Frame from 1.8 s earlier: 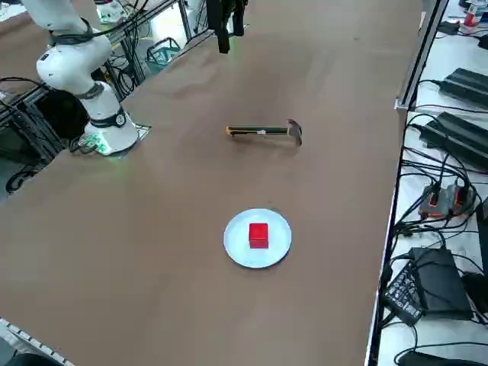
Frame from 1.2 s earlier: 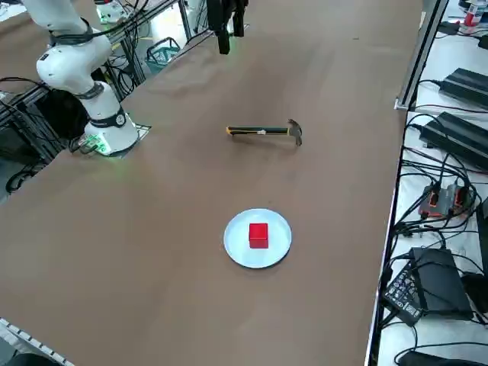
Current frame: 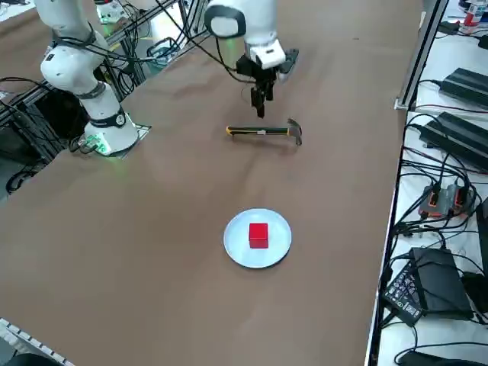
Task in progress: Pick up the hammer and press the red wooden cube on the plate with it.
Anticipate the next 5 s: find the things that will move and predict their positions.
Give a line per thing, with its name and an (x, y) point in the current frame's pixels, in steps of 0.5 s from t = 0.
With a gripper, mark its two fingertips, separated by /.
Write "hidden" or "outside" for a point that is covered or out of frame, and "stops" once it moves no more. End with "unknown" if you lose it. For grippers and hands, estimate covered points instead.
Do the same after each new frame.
black and yellow claw hammer: (268, 132) (268, 132) (268, 132) (269, 132) (270, 132) (270, 133) (259, 142) (243, 154) (229, 168) (220, 185) (221, 196)
gripper: (266, 118)/(276, 101) (266, 136)/(276, 119) (270, 140)/(279, 125) (275, 142)/(284, 129) (277, 143)/(285, 132) (280, 142)/(284, 136) (281, 141)/(284, 137) (261, 151)/(265, 147) (241, 182)/(245, 178) (230, 202)/(234, 197) (228, 214)/(233, 210)

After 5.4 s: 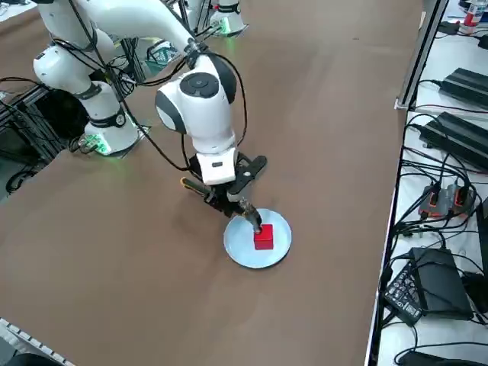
black and yellow claw hammer: (225, 203) (226, 196) (228, 192) (234, 196) (232, 199) (230, 196) (233, 179) (246, 160) (261, 140) (273, 125) (273, 127)
gripper: (234, 217)/(239, 212) (239, 197)/(244, 192) (237, 212)/(242, 207) (244, 214)/(248, 209) (244, 204)/(248, 198) (239, 217)/(244, 212) (242, 205)/(246, 199) (267, 148)/(270, 144) (284, 130)/(285, 127) (284, 133)/(286, 130) (285, 134)/(287, 131)

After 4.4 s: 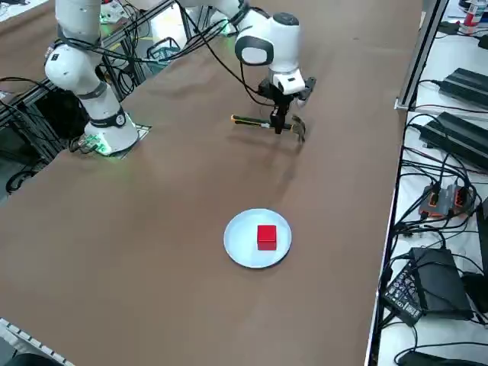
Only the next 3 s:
gripper: (285, 133)/(287, 130) (285, 133)/(287, 130) (285, 135)/(288, 130) (284, 134)/(293, 119) (281, 110)/(292, 93) (260, 83)/(270, 64) (243, 67)/(256, 48)

